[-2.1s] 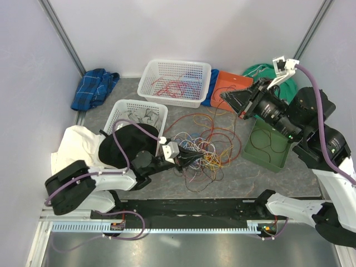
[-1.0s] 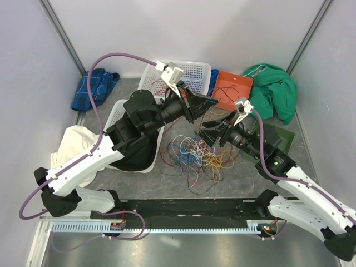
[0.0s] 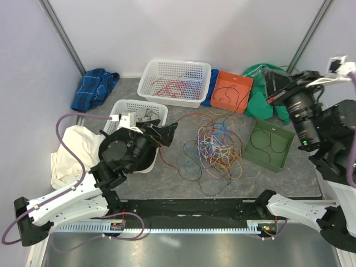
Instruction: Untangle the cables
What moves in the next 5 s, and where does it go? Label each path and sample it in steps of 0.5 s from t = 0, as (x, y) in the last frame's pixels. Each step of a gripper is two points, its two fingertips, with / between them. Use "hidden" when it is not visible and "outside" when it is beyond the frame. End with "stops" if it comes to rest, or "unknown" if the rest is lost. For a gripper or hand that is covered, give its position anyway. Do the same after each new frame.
brown cable: (231, 116) (264, 112) (264, 129) (265, 142) (265, 146) stops
brown cable: (215, 147) (205, 155) (202, 158) (200, 160) (200, 160) (200, 160) (200, 160) (200, 160) (199, 159) (196, 142) (204, 128)
white cable: (212, 148) (214, 152) (212, 152) (207, 149) stops
blue cable: (207, 146) (201, 164) (199, 167) (198, 164) stops
robot's left gripper: (161, 119)/(177, 122) (197, 130)/(208, 140) (188, 141)/(198, 149) (176, 145)/(186, 152) (175, 147)/(185, 154) (175, 148)/(186, 154) (182, 147)/(194, 151) (174, 152)/(189, 149) (184, 151)/(185, 151) (186, 116)/(186, 116) (204, 91)/(204, 91)
robot's right gripper: (265, 69)/(265, 69) (290, 58)/(290, 58) (284, 79)/(284, 79) (285, 93)/(285, 93) (288, 104)/(288, 104) (266, 104)/(282, 114) (216, 137)/(229, 138) (220, 140)/(233, 140) (221, 140)/(234, 140) (217, 142)/(228, 140) (209, 139)/(217, 132)

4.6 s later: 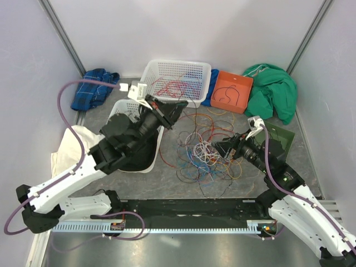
brown cable: (195, 136) (207, 125) (209, 122) (222, 114) (260, 101) (295, 97) (303, 96) (301, 105) (298, 114) (291, 124) (277, 138)
robot's left gripper: (187, 101)/(187, 101) (206, 94)/(206, 94) (210, 98)/(210, 98) (195, 103)/(204, 108) (165, 109)/(181, 115) (209, 139)/(220, 150) (220, 157)/(229, 169) (221, 169)/(222, 170) (189, 167)/(189, 167) (182, 162)/(186, 162) (180, 161)/(183, 162)
robot's right gripper: (213, 143)/(223, 139) (207, 140)/(215, 131) (196, 136)/(204, 127) (202, 120)/(202, 120) (268, 88)/(268, 88) (293, 86)/(293, 86) (351, 55)/(351, 55) (301, 80)/(301, 80) (296, 76)/(296, 76) (298, 88)/(298, 88) (280, 112)/(280, 112)

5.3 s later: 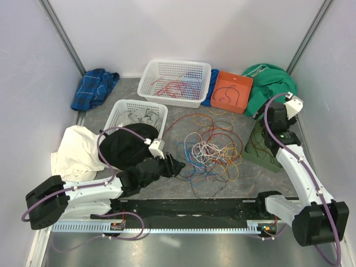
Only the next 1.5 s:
robot's left gripper: (177, 162)/(184, 163) (174, 152)/(188, 153) (163, 128)/(180, 128) (163, 138)/(181, 138)
robot's right gripper: (263, 113)/(277, 124) (229, 124)/(245, 130) (209, 142)/(226, 139) (208, 138)/(226, 135)

